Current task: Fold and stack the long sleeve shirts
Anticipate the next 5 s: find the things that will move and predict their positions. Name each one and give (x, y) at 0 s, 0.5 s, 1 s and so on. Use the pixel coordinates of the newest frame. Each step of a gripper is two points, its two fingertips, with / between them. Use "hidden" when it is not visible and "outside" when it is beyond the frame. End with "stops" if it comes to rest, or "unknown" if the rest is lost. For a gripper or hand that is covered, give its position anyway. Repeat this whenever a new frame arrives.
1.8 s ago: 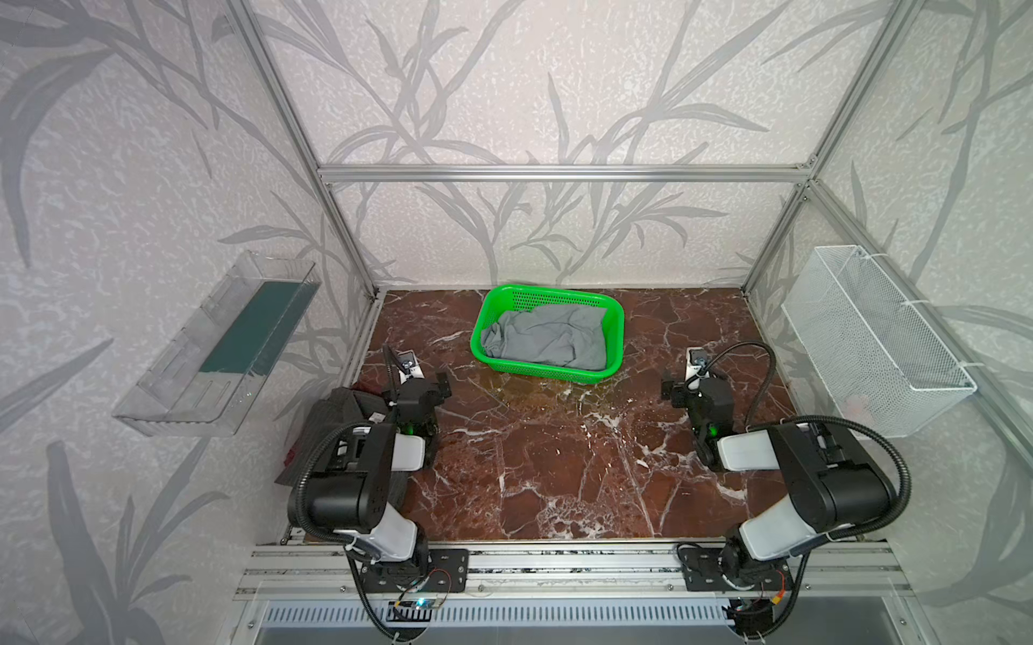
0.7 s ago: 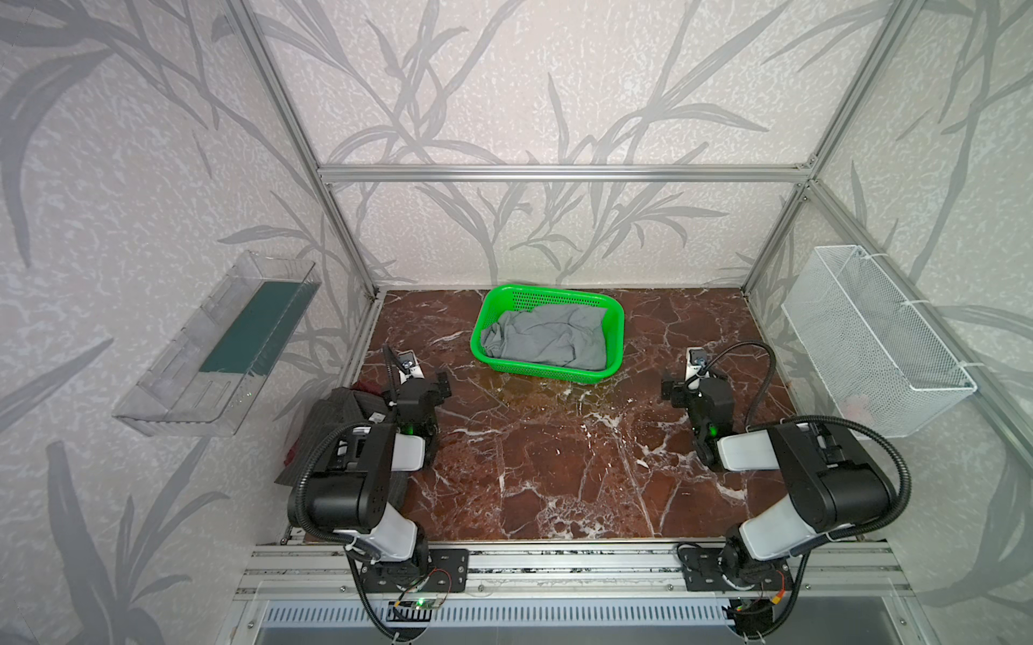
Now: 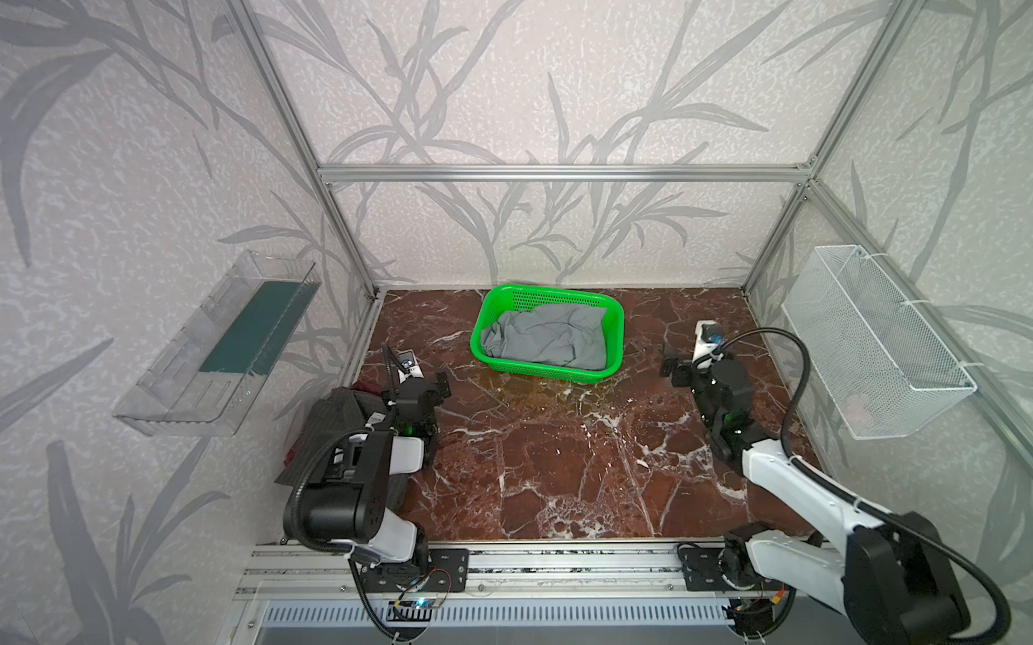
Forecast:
grey long sleeve shirt: (549, 335) (549, 335) (549, 335) (548, 336) (544, 337) (546, 331) (560, 345) (617, 384) (664, 404) (598, 454) (584, 464)
robot's left gripper: (394, 378)/(433, 368) (362, 337)/(402, 313) (397, 367)/(435, 347) (407, 369)/(444, 350) (424, 373)/(461, 358) (432, 376)/(470, 363) (429, 364)/(469, 354) (434, 390)/(471, 372) (460, 385)/(494, 367) (461, 383)/(495, 365) (465, 391)/(499, 373)
robot's right gripper: (666, 342)/(708, 341) (603, 322)/(639, 319) (561, 345)/(593, 340) (551, 352)/(577, 349) (560, 351)/(561, 351) (557, 320)/(558, 319) (564, 289)/(565, 288) (686, 328)/(688, 326) (664, 391)/(665, 390) (570, 464)/(581, 454) (606, 358)/(637, 358)

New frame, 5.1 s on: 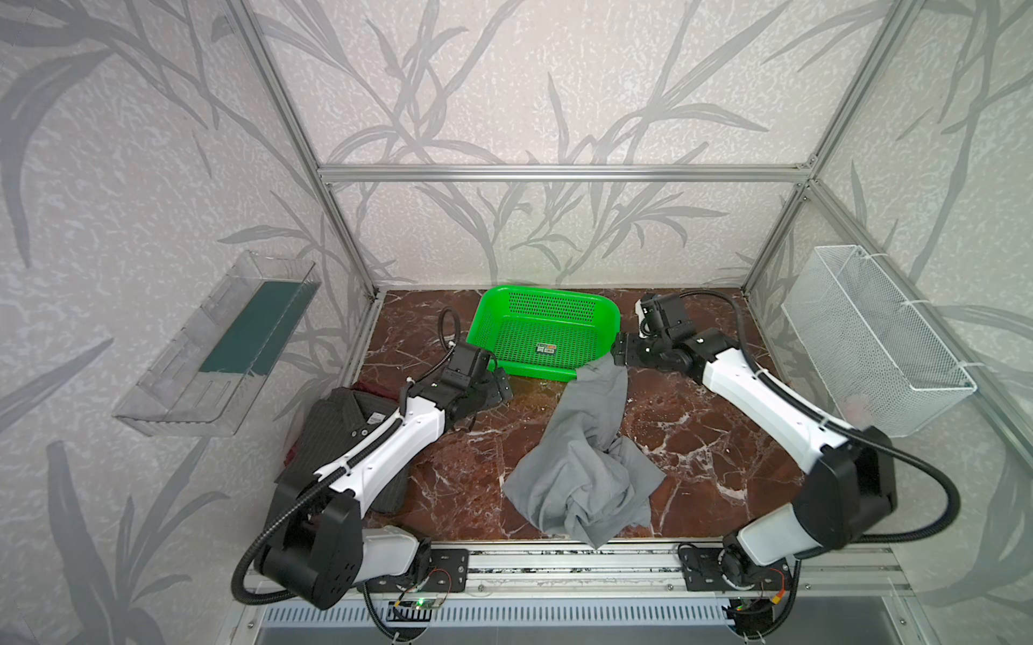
grey long sleeve shirt: (584, 464) (584, 464) (585, 463) (592, 460) (608, 454) (614, 452) (615, 451) (615, 451) (615, 451) (615, 429) (610, 380)
green plastic basket: (544, 334) (544, 334) (579, 326) (633, 324) (706, 330) (725, 332) stops
robot's left gripper: (469, 400)/(504, 383) (469, 429)/(506, 413) (471, 436)/(507, 420) (478, 437)/(513, 423) (482, 438)/(517, 424) (482, 438)/(517, 424) (475, 435)/(512, 421) (469, 445)/(507, 433) (486, 457)/(522, 451) (505, 458)/(539, 466) (541, 434)/(579, 459)
robot's right gripper: (611, 350)/(640, 352) (602, 333)/(618, 338) (619, 334)/(623, 336) (693, 358)/(696, 362) (747, 379)/(749, 383) (747, 375)/(759, 403) (687, 368)/(708, 392) (596, 467)/(622, 457) (595, 480)/(605, 473) (577, 396)/(577, 396) (580, 328)/(580, 328)

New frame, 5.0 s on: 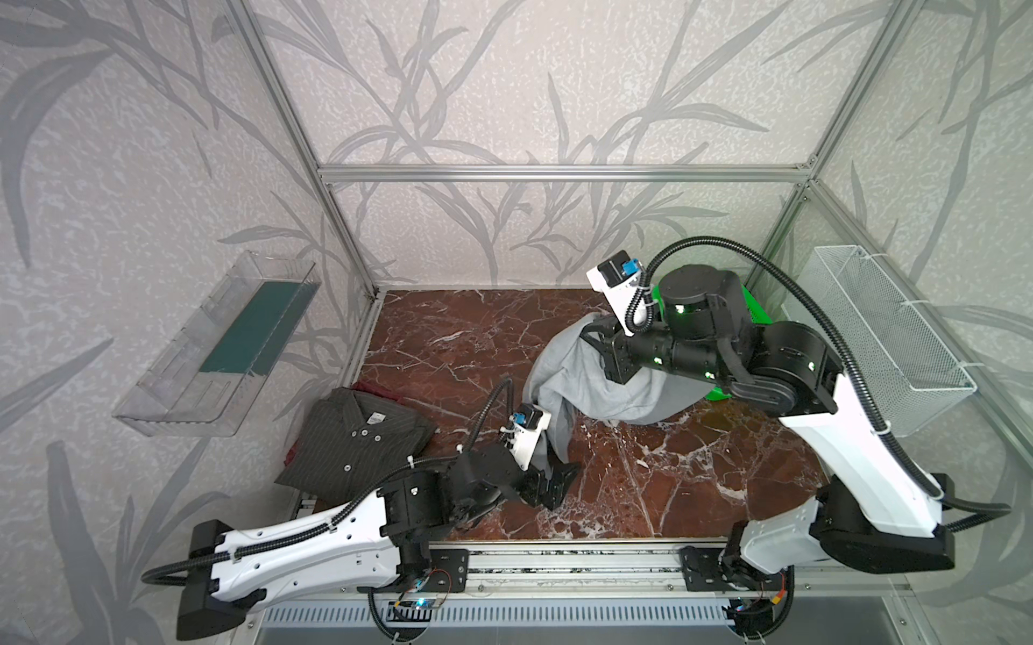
grey long sleeve shirt: (610, 379) (608, 388) (606, 396) (601, 400) (596, 404) (580, 425) (570, 434) (567, 435) (574, 428) (595, 406) (623, 408)
robot's left gripper: (542, 438)/(578, 464) (514, 403)/(551, 414) (531, 396)/(556, 403) (522, 377)/(522, 377) (518, 346)/(518, 346) (527, 416)/(527, 416) (531, 409)/(531, 409) (531, 402)/(531, 402) (520, 406)/(520, 406) (526, 385)/(526, 385) (535, 417)/(545, 420)
robot's right gripper: (580, 332)/(580, 331) (591, 321)/(591, 321) (593, 323)/(593, 323) (623, 307)/(623, 307) (658, 298)/(658, 298) (635, 350)/(652, 350) (578, 434)/(599, 425) (562, 478)/(589, 468) (590, 458)/(591, 457) (642, 372)/(642, 372) (676, 336)/(676, 336)

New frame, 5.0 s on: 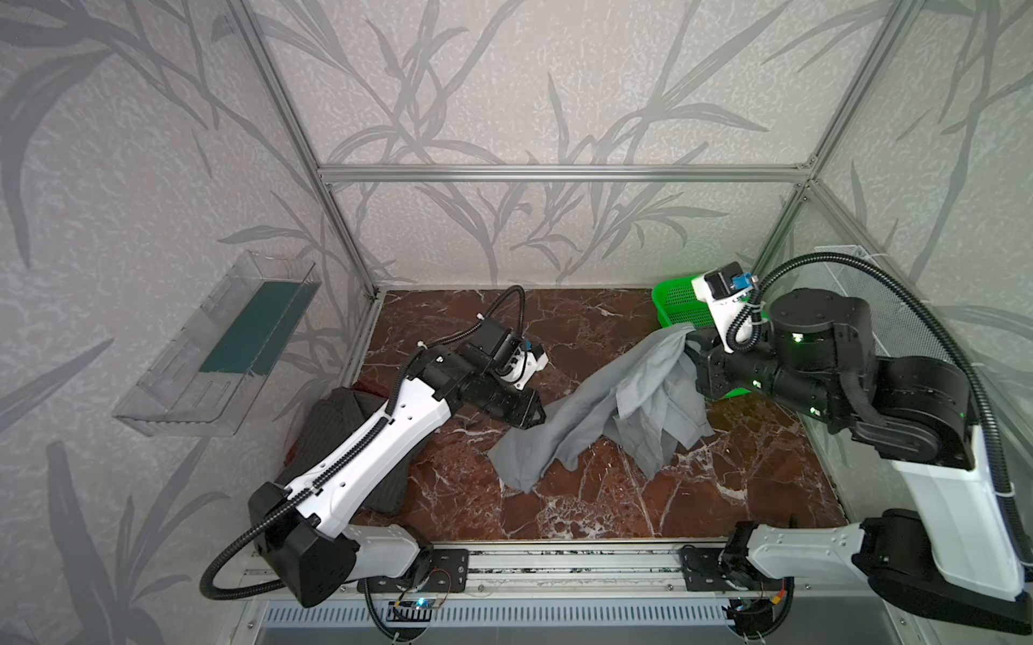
grey long sleeve shirt: (623, 408) (633, 409) (634, 408) (634, 408) (634, 408) (629, 405) (599, 329) (593, 286) (579, 333) (568, 361) (565, 367)
robot's left gripper: (535, 417)/(545, 420) (551, 472)/(566, 483) (545, 489)/(561, 499) (560, 492)/(577, 505) (562, 489)/(579, 501) (557, 470)/(557, 470) (456, 295)/(456, 295) (427, 228)/(427, 228) (464, 360)/(464, 360) (460, 374)/(460, 374) (465, 373)/(466, 373)
robot's right gripper: (676, 336)/(676, 336) (667, 339)/(667, 339) (671, 334)/(672, 334) (670, 334)/(671, 334) (670, 334)/(671, 334) (679, 325)/(680, 325) (680, 213)/(680, 213) (666, 169)/(666, 170) (649, 309)/(649, 309) (645, 331)/(656, 336) (665, 328)/(691, 336)

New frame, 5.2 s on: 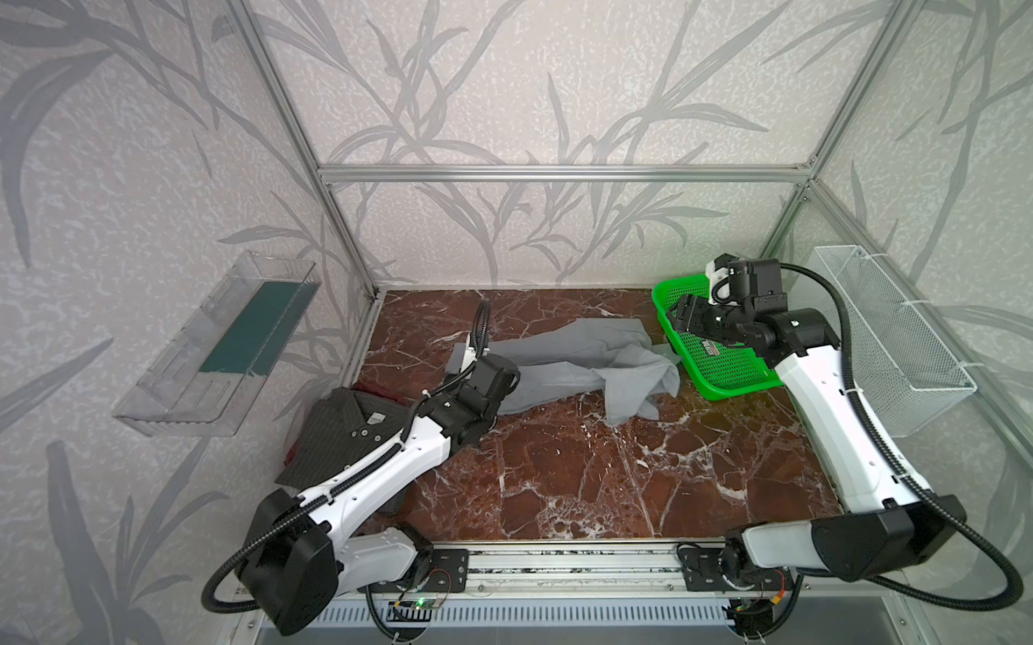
grey long sleeve shirt: (565, 368) (568, 384) (570, 384) (573, 384) (572, 381) (568, 374) (581, 421) (581, 424) (578, 426) (578, 426) (572, 391)
robot's left gripper: (464, 371)/(464, 371) (466, 370)/(466, 370) (471, 363)/(471, 363) (478, 366)/(478, 366) (474, 370)/(474, 370) (468, 382)/(468, 382) (475, 394)/(475, 394) (469, 397)/(469, 397) (471, 395)/(471, 395) (472, 392)/(472, 392) (467, 344)/(467, 344)
robot's right gripper: (665, 313)/(692, 320) (629, 444)/(653, 436) (590, 500)/(614, 490) (569, 484)/(596, 480) (585, 466)/(592, 465) (608, 437)/(608, 437) (642, 381)/(642, 381) (600, 367)/(605, 365) (626, 412)/(648, 407) (617, 466)/(631, 462) (625, 340)/(625, 340)

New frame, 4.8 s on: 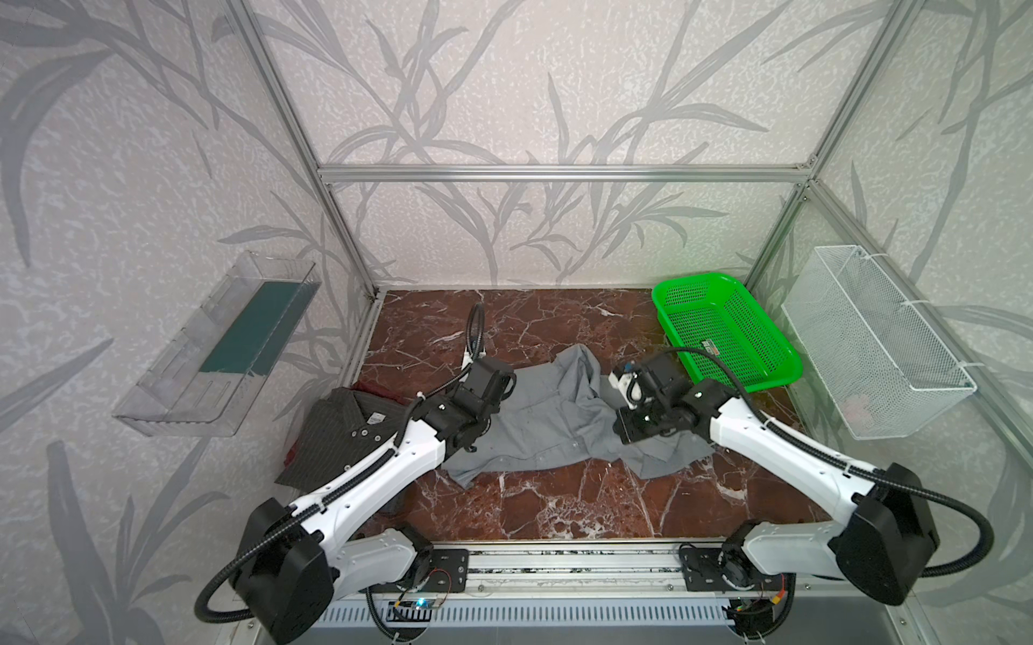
grey long sleeve shirt: (575, 421) (566, 331) (575, 325) (584, 319) (577, 337) (569, 350) (627, 277) (679, 281) (598, 381) (551, 427) (536, 437)
robot's left gripper: (472, 380)/(472, 380) (469, 242)/(469, 242) (445, 224)/(445, 224) (464, 162)/(464, 162) (495, 190)/(495, 191) (553, 193)/(553, 193) (586, 147)/(586, 147) (500, 229)/(500, 229) (428, 372)/(428, 372) (404, 405)/(411, 403) (380, 414)/(400, 405)
robot's right gripper: (615, 430)/(615, 430) (661, 182)/(661, 182) (729, 151)/(729, 151) (797, 135)/(797, 135) (737, 179)/(737, 179) (671, 196)/(671, 196) (778, 115)/(778, 115) (817, 148)/(817, 148) (737, 365)/(737, 365) (686, 446)/(686, 446) (672, 489)/(673, 488)

